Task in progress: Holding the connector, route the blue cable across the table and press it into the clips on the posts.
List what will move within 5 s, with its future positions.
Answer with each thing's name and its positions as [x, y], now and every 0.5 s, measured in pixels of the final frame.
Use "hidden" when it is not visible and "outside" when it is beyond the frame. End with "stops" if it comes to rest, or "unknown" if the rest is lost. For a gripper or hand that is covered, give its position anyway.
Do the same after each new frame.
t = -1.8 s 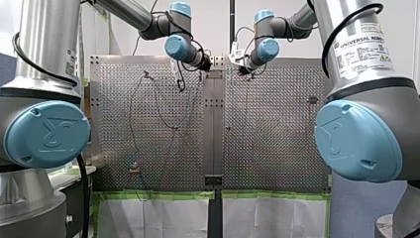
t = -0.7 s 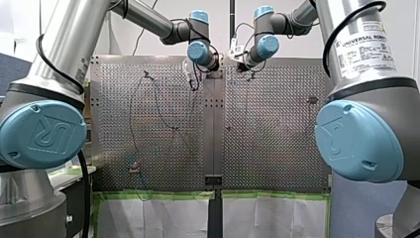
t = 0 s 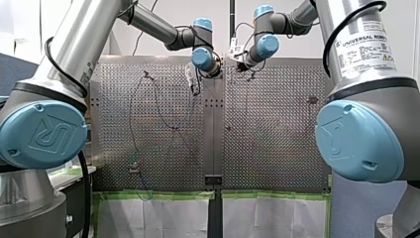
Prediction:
blue cable with connector: [164, 120] [164, 120] [165, 121] [167, 123] [169, 125] [171, 126] [172, 127] stops
robot's left gripper: [216, 70] [214, 80] [217, 91] [220, 118] [222, 132] [225, 129] [223, 133] [221, 130] [215, 127] [214, 129] [220, 125]
robot's right gripper: [239, 67] [239, 72] [243, 85] [247, 97] [248, 120] [254, 135] [255, 131] [258, 130] [260, 128] [263, 126] [266, 126]

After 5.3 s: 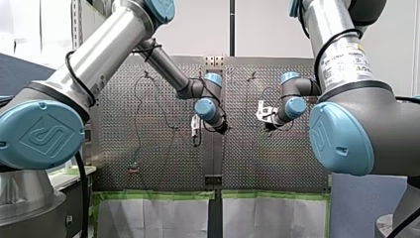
blue cable with connector: [175, 127] [176, 127] [177, 126] [177, 126] [177, 126] [178, 126] [178, 126] [178, 124] [180, 122] [182, 117] [183, 114]
robot's left gripper: [225, 127] [236, 123] [249, 125] [245, 120] [247, 130] [246, 128] [246, 126] [246, 125] [245, 111] [245, 90] [245, 77]
robot's right gripper: [267, 127] [269, 128] [273, 127] [273, 127] [273, 127] [273, 127] [272, 127] [271, 123] [270, 107] [273, 88] [275, 74]

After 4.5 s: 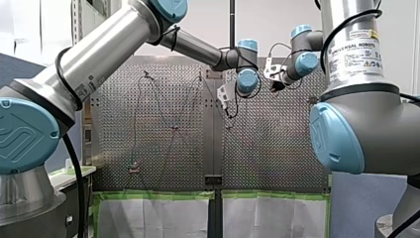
robot's left gripper: [245, 90] [245, 77] stops
robot's right gripper: [273, 88] [275, 74] [273, 74] [272, 73] stops

